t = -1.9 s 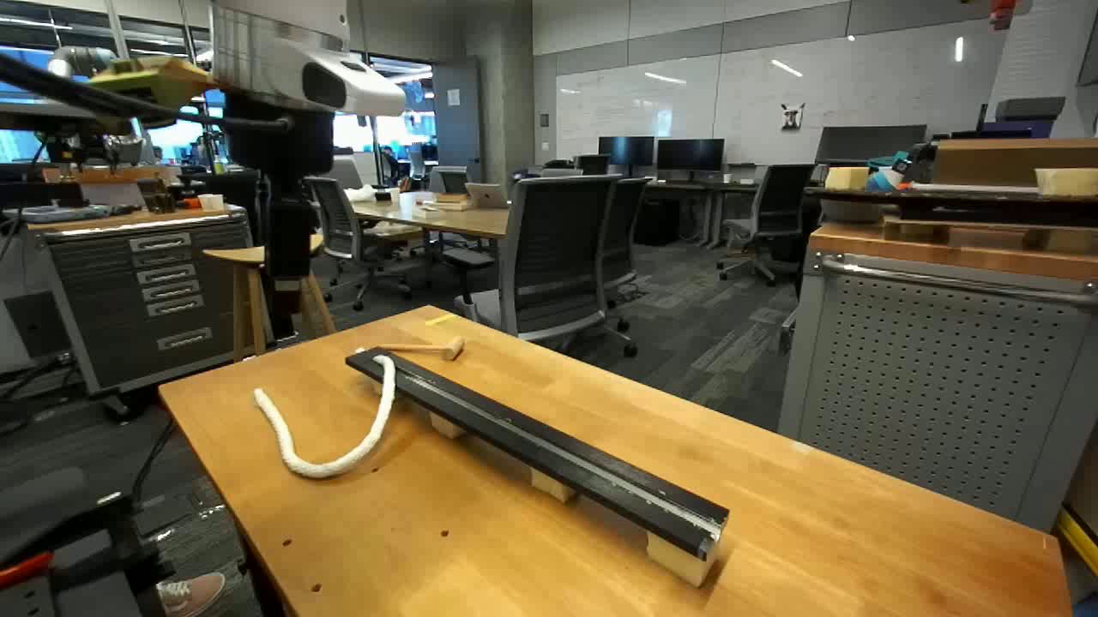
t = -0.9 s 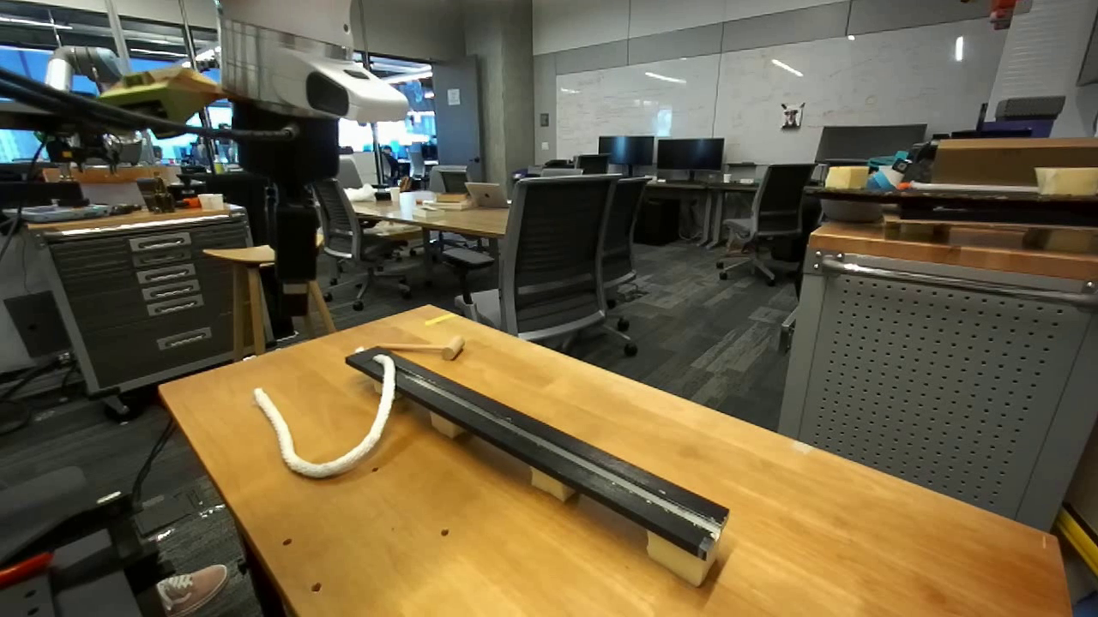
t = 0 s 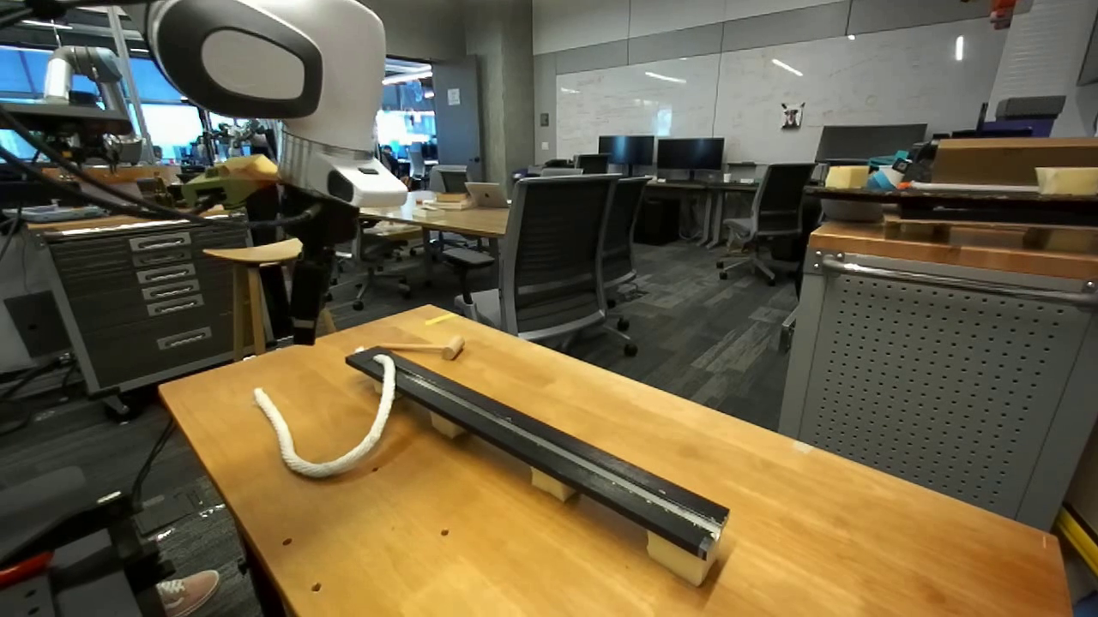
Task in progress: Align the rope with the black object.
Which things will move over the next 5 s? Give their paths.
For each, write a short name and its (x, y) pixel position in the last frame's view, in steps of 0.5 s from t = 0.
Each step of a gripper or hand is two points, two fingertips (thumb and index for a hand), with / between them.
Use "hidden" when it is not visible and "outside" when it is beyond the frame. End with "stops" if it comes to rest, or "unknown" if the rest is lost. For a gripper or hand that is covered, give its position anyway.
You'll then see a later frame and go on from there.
gripper: (306, 343)/(315, 310) (303, 353)/(327, 322) (272, 357)/(299, 329) (277, 381)/(306, 353) (268, 384)/(296, 357) (269, 386)/(298, 359) (257, 392)/(292, 366) (243, 407)/(278, 383) (259, 404)/(274, 394) (264, 400)/(268, 397) (232, 416)/(236, 413)

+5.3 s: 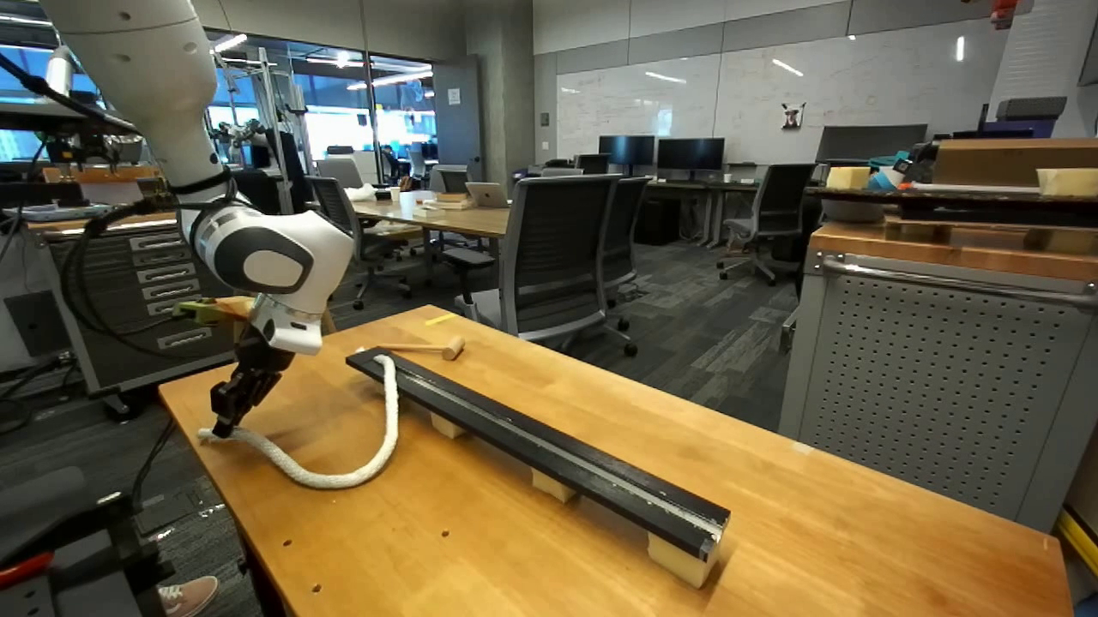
white rope: (323, 447) (328, 450) (306, 437) (301, 420) (312, 419) (315, 421) (303, 428) (303, 434) (368, 419) (432, 408) (468, 393)
human hand: outside outside outside outside outside outside outside outside (7, 308)/(41, 305) (30, 297)/(66, 293) (48, 288)/(84, 281)
gripper: (221, 434)/(225, 432) (224, 440)/(229, 440) (177, 424)/(183, 427) (216, 392)/(221, 397) (240, 400)/(245, 405) (244, 402)/(250, 406) (229, 418)/(237, 421) (194, 459)/(203, 458) (322, 418)/(329, 414) (397, 422)/(402, 416) (496, 347)/(498, 344)

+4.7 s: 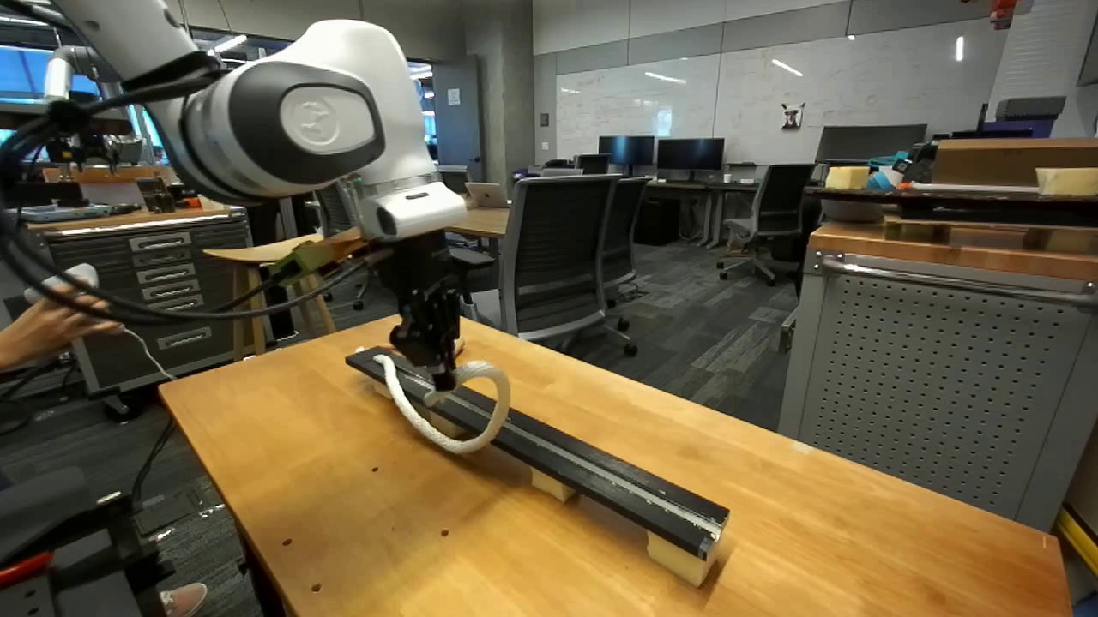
white rope: (451, 408) (477, 386) (487, 387) (486, 403) (483, 420) (491, 432) (501, 449) stops
human hand: (48, 288)/(86, 283) (32, 297)/(67, 291) (3, 328)/(32, 324) (10, 363)/(37, 360) (28, 392)/(70, 383) (7, 376)/(48, 366) (0, 355)/(19, 348) outside outside outside outside
gripper: (448, 387)/(451, 383) (526, 330)/(527, 327) (531, 350)/(533, 347) (521, 400)/(524, 397) (523, 445)/(526, 441) (522, 465)/(531, 452) (507, 444)/(525, 416) (467, 411)/(479, 386) (470, 416)/(486, 391) (477, 457)/(517, 428) (468, 505)/(533, 477)

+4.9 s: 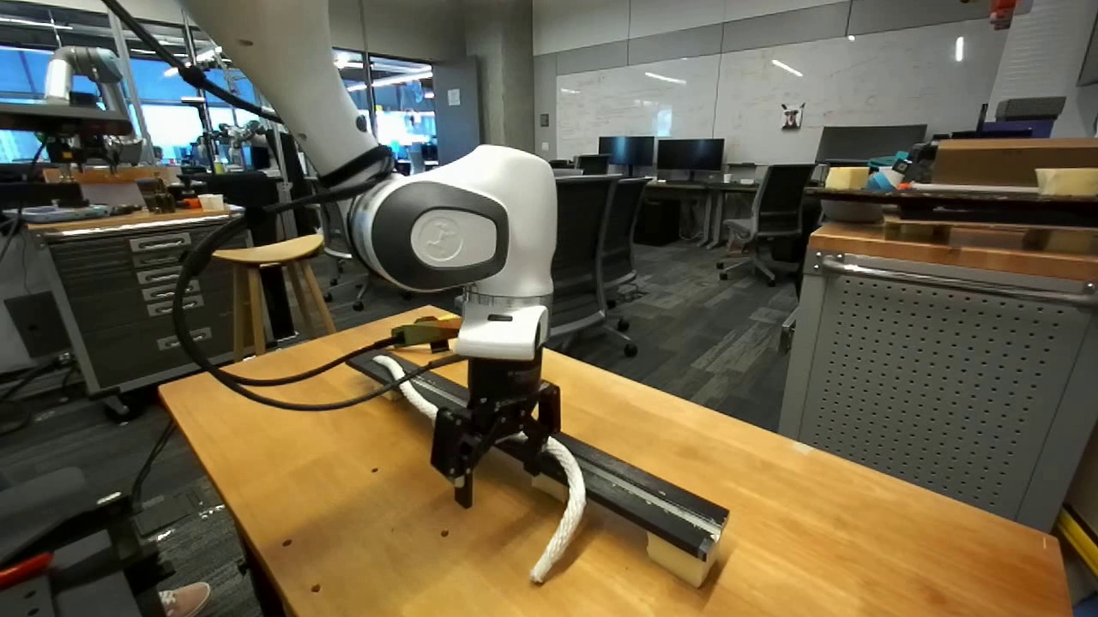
white rope: (501, 449) (501, 449) (501, 449) (501, 449) (501, 449) (501, 449) (501, 449) (501, 449) (504, 458) (507, 466) (530, 432)
gripper: (467, 502)/(529, 472) (474, 524)/(554, 505) (498, 524)/(586, 524) (528, 501)/(612, 520) (521, 481)/(595, 505) (513, 504)/(584, 537) (525, 531)/(577, 558) (548, 546)/(570, 556) (562, 567)/(571, 570) (576, 554)/(586, 553) (645, 493)/(655, 490)

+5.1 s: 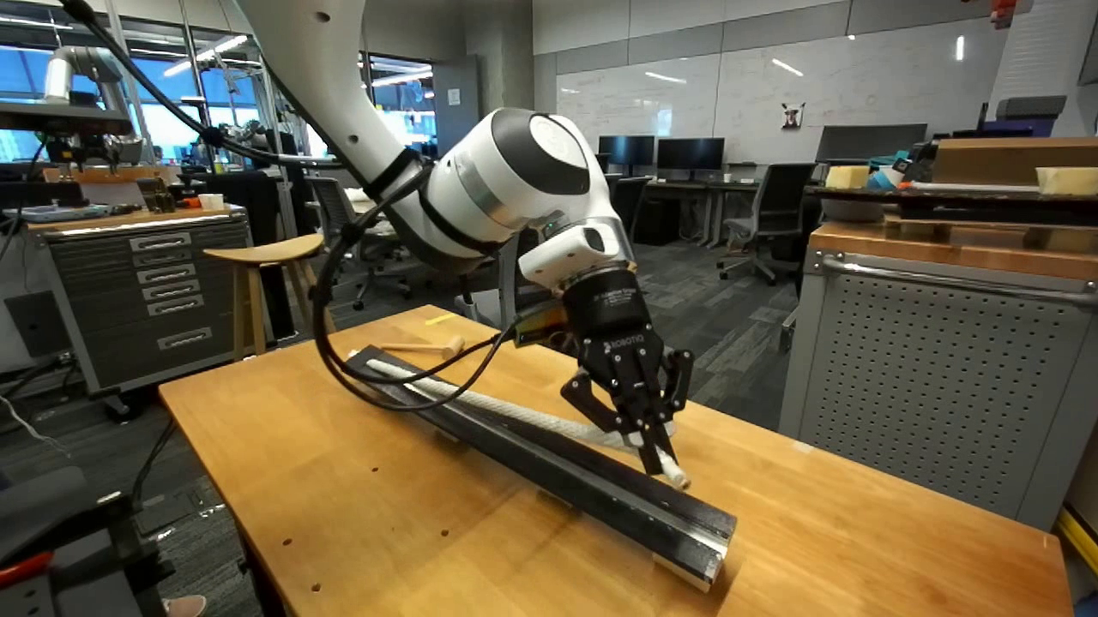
white rope: (537, 420) (553, 397) (552, 411) (539, 435) stops
gripper: (662, 470)/(671, 466) (692, 419)/(698, 415) (700, 443)/(706, 440) (683, 486)/(689, 483) (681, 501)/(686, 498) (690, 500)/(694, 496) (691, 504)/(695, 499) (688, 503)/(692, 498) (687, 503)/(691, 499) (676, 506)/(699, 484) (668, 492)/(712, 451)

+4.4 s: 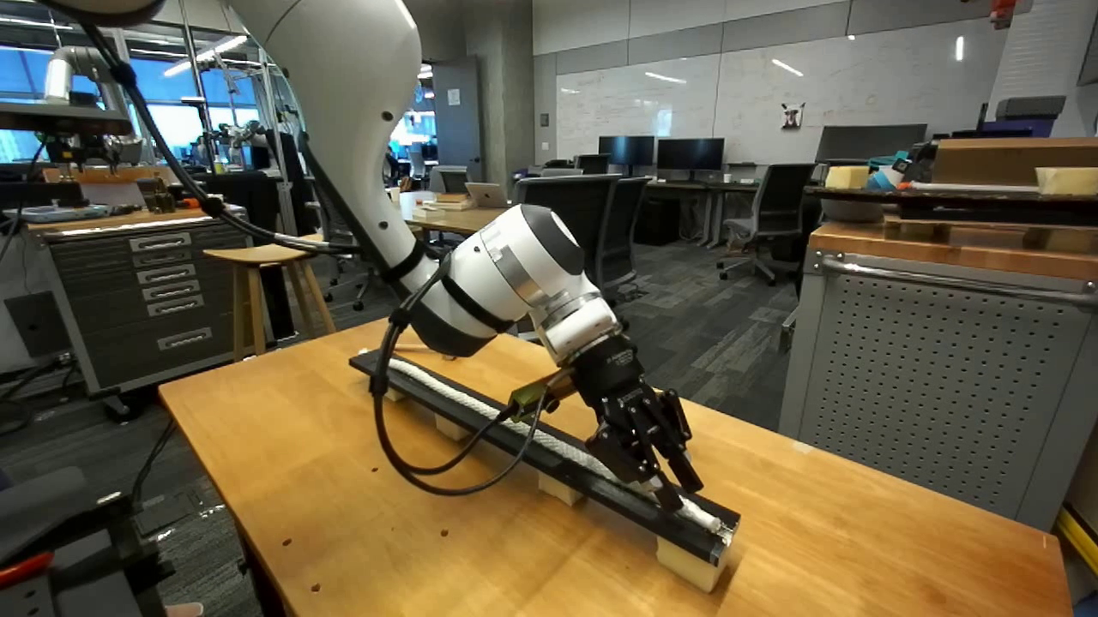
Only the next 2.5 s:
gripper: (679, 505)/(695, 489) (670, 500)/(712, 461) (660, 435)/(701, 397) (589, 397)/(656, 374) (556, 387)/(634, 379) (541, 392)/(620, 404)

